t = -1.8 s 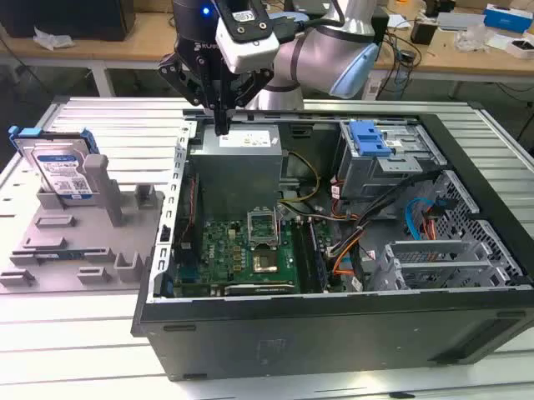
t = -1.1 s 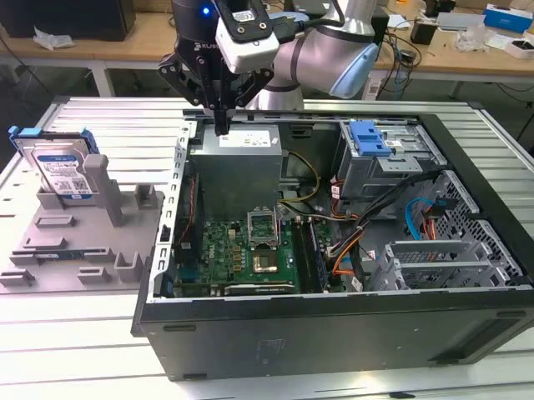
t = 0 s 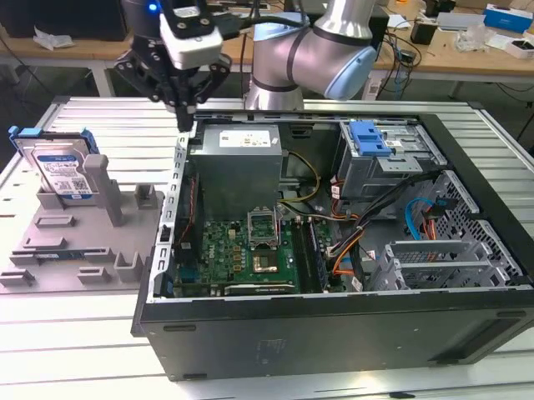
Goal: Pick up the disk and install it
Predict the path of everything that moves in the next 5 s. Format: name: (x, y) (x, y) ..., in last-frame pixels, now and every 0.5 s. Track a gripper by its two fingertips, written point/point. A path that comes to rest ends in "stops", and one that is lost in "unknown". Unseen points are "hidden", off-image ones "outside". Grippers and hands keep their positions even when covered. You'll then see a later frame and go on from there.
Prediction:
gripper: (183, 128)/(183, 128) (163, 125)/(163, 125) (144, 122)/(144, 122) (124, 119)/(123, 119) (99, 117)/(99, 117) (78, 113)/(77, 113) (64, 109)/(63, 109) (52, 105)/(52, 105) stops

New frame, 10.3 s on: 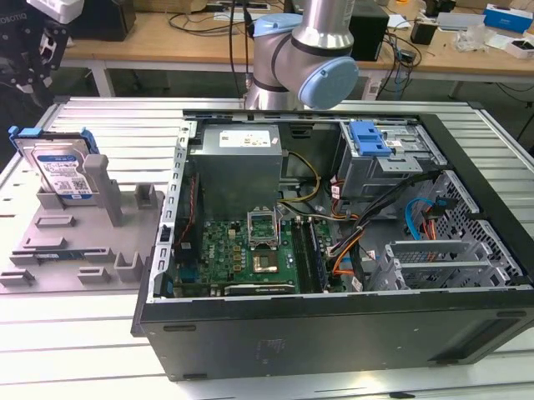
gripper: (43, 105)/(42, 105) (50, 101)/(34, 110) (53, 97)/(27, 112) (51, 97)/(28, 113) (50, 97)/(29, 114) (48, 97)/(30, 114) (48, 97)/(30, 114) (48, 97)/(31, 114) (49, 98)/(33, 115) (45, 96)/(31, 113) (41, 99)/(26, 116)

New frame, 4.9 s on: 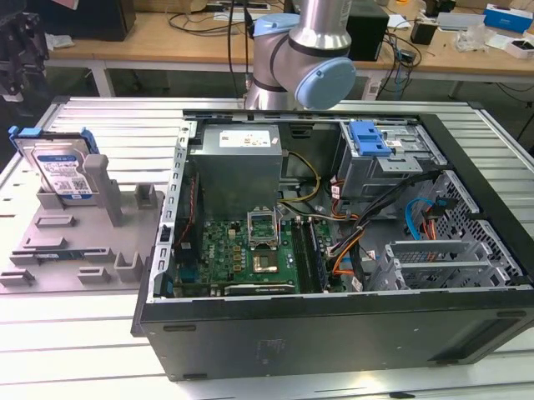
gripper: (41, 98)/(27, 115) (39, 103)/(26, 121) (38, 108)/(25, 125) (37, 111)/(25, 128) (38, 114)/(26, 131) (38, 115)/(27, 132) (39, 116)/(27, 134) (39, 117)/(28, 135) (39, 120)/(28, 137) (40, 122)/(28, 139) (40, 124)/(29, 141)

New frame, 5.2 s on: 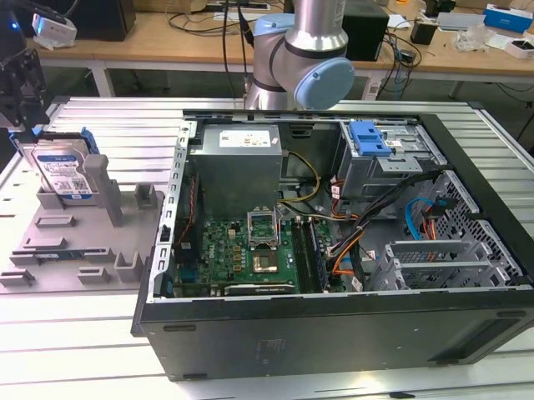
gripper: (40, 125)/(29, 143) (40, 127)/(29, 144) (41, 128)/(29, 146) (41, 130)/(30, 147) (41, 131)/(30, 149) (42, 133)/(30, 150) (42, 135)/(31, 152) (44, 137)/(33, 155) (45, 140)/(34, 157) (45, 144)/(36, 158) (45, 146)/(38, 158)

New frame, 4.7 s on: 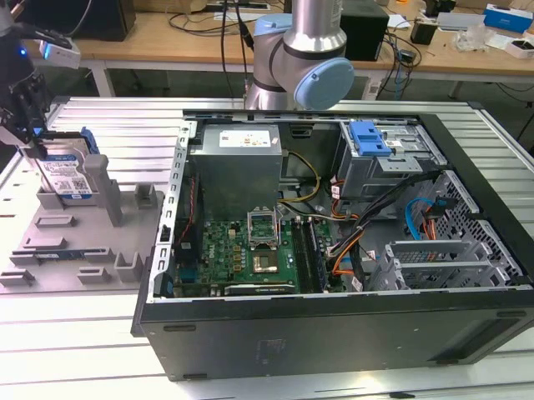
hard disk in blue caddy: (61, 167) (61, 167) (61, 167) (61, 167) (61, 167) (61, 166) (60, 165) (59, 162) (57, 157) (55, 151) (52, 144)
gripper: (44, 146)/(37, 157) (45, 147)/(38, 158) (45, 147)/(38, 159) (45, 148)/(38, 159) (45, 148)/(38, 159) (45, 148)/(39, 159) (44, 147)/(38, 157) (42, 144)/(36, 154) (39, 137)/(32, 148) (36, 131)/(29, 142) (33, 124)/(26, 135)

